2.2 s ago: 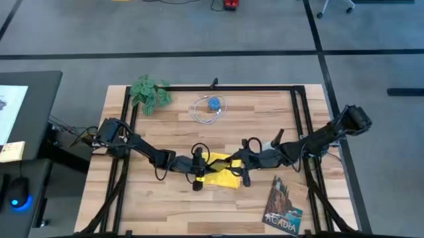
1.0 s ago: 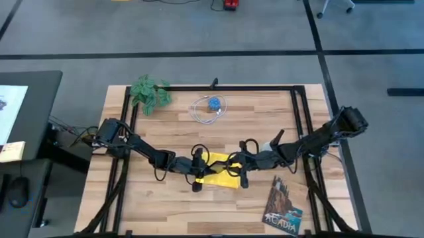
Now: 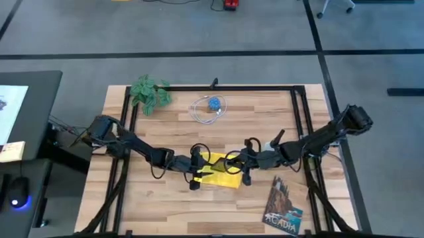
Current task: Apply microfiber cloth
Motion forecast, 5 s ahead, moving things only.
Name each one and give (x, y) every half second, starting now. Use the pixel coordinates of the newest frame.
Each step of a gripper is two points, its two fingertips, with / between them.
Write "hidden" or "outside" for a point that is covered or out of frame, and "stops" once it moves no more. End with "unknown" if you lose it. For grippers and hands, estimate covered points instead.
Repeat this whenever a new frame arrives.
dark square glass filter: (219, 165) (221, 164) (221, 164) (221, 163) (220, 163) (220, 162) (220, 161) (220, 159) (218, 154) (216, 156) (219, 159)
left gripper: (214, 164)/(213, 174) (205, 164)/(203, 172) (199, 164)/(197, 172) (199, 164)/(196, 174) (198, 163)/(195, 176) (201, 163)/(198, 176) (206, 163)/(203, 175) (211, 163)/(207, 174) (211, 162)/(210, 165) (207, 166)/(205, 169) (203, 172)/(202, 175)
right gripper: (225, 161)/(225, 164) (225, 161)/(225, 164) (224, 160)/(224, 163) (224, 160)/(223, 162) (223, 159)/(222, 162) (223, 158)/(222, 161) (223, 158)/(222, 160) (223, 157)/(222, 160) (221, 153)/(220, 156) (219, 153)/(219, 156) (223, 156)/(222, 159)

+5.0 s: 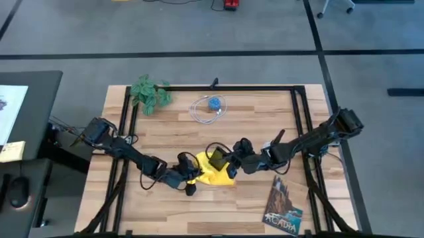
left gripper: (203, 172)/(202, 175) (212, 166)/(212, 168) (219, 162)/(219, 164) (217, 166)/(217, 169) (215, 171)/(215, 174) (211, 171)/(211, 173) (213, 166)/(213, 169) (211, 166)/(211, 169) (214, 171)/(214, 174) (213, 165)/(213, 167) (213, 165)/(214, 168)
right gripper: (223, 156)/(222, 159) (223, 156)/(222, 158) (223, 156)/(222, 159) (221, 160)/(220, 162) (219, 163)/(219, 166) (217, 161)/(217, 163) (219, 161)/(219, 164) (220, 165)/(220, 168) (218, 163)/(218, 166) (218, 157)/(218, 159) (219, 157)/(219, 160)

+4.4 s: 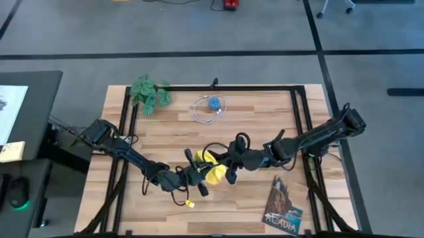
yellow microfiber cloth: (211, 167) (212, 167) (212, 167) (213, 167) (213, 167) (213, 167) (212, 165) (210, 160) (209, 156) (207, 162) (204, 169)
dark square glass filter: (216, 157) (217, 158) (218, 158) (219, 158) (220, 158) (220, 159) (219, 159) (220, 162) (224, 168) stops
left gripper: (213, 165)/(213, 167) (213, 165)/(214, 167) (214, 165)/(215, 168) (215, 165)/(215, 168) (214, 165)/(215, 168) (214, 165)/(215, 168) (212, 165)/(213, 168) (212, 162)/(213, 165) (212, 161)/(212, 164) (202, 171)/(202, 173) (193, 180)/(193, 183)
right gripper: (218, 157)/(218, 159) (219, 157)/(219, 160) (220, 158)/(220, 160) (221, 158)/(221, 161) (221, 158)/(221, 161) (221, 158)/(221, 161) (221, 157)/(221, 159) (224, 159)/(223, 161) (227, 164)/(227, 166) stops

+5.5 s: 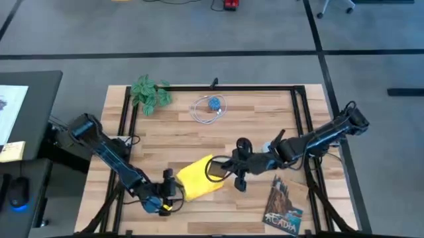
yellow microfiber cloth: (199, 177) (201, 178) (201, 178) (201, 178) (201, 178) (201, 178) (206, 181) (213, 186) (207, 176) (198, 160) (201, 159)
dark square glass filter: (218, 169) (209, 177) (204, 178) (201, 175) (189, 167) (179, 161) (177, 159) (180, 163) (188, 170) (197, 174) (198, 173)
left gripper: (184, 184)/(183, 188) (188, 177)/(188, 188) (201, 173)/(200, 186) (205, 174)/(204, 179) (192, 169)/(192, 172) (182, 163)/(182, 166) (181, 162)/(181, 164) (183, 165)/(183, 168) (190, 171)/(190, 173) (198, 173)/(198, 175) (199, 171)/(199, 174)
right gripper: (222, 165)/(221, 168) (212, 172)/(212, 175) (206, 172)/(206, 175) (204, 170)/(204, 173) (201, 171)/(203, 180) (195, 171)/(198, 185) (196, 174)/(197, 185) (207, 181)/(208, 184) (206, 173)/(206, 176) (198, 162)/(197, 165) (203, 163)/(202, 166)

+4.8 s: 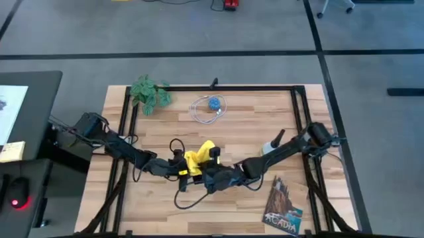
yellow microfiber cloth: (200, 158) (201, 161) (201, 161) (209, 161) (210, 160) (202, 156) (213, 158) (216, 164) (209, 171) (221, 165) (211, 170)
dark square glass filter: (197, 172) (198, 173) (199, 171) (200, 169) (201, 169) (201, 169) (202, 165) (202, 162) (201, 159) stops
left gripper: (199, 171)/(199, 173) (199, 172)/(199, 174) (200, 171)/(200, 174) (200, 170)/(200, 173) (201, 170)/(201, 173) (202, 171)/(202, 173) (204, 167)/(204, 170) (204, 164)/(204, 166) (204, 161)/(204, 163) stops
right gripper: (198, 163)/(197, 166) (202, 165)/(201, 168) (204, 163)/(203, 166) (213, 162)/(212, 165) (215, 159)/(213, 162) (209, 152)/(208, 155) (218, 157)/(217, 160) (221, 163)/(219, 165) (216, 167)/(215, 170) (225, 165)/(224, 167) (212, 168)/(211, 171)

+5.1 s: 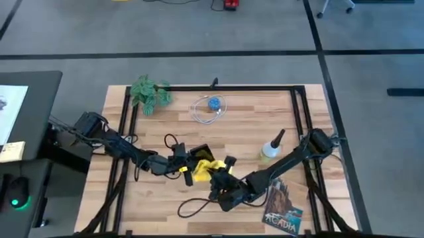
yellow microfiber cloth: (209, 171) (209, 172) (216, 171) (226, 174) (226, 182) (232, 181) stops
dark square glass filter: (201, 156) (202, 156) (202, 158) (198, 159) (194, 159) (195, 166) (194, 174) (193, 177) (192, 178) (201, 170) (210, 165)
left gripper: (203, 159)/(203, 161) (203, 159)/(203, 161) (204, 159)/(204, 162) (203, 159)/(203, 161) (199, 159)/(199, 162) (198, 166)/(198, 169) (197, 174)/(197, 177) (196, 177)/(195, 180) (195, 178)/(194, 181) (192, 165)/(188, 176) (189, 157)/(186, 169)
right gripper: (209, 169)/(208, 172) (208, 170)/(207, 173) (215, 169)/(213, 172) (222, 171)/(220, 173) (216, 174)/(216, 179) (220, 168)/(221, 181) (208, 175)/(209, 181) (200, 177)/(200, 180) (196, 174)/(196, 177) (202, 168)/(203, 170) (208, 163)/(209, 166)

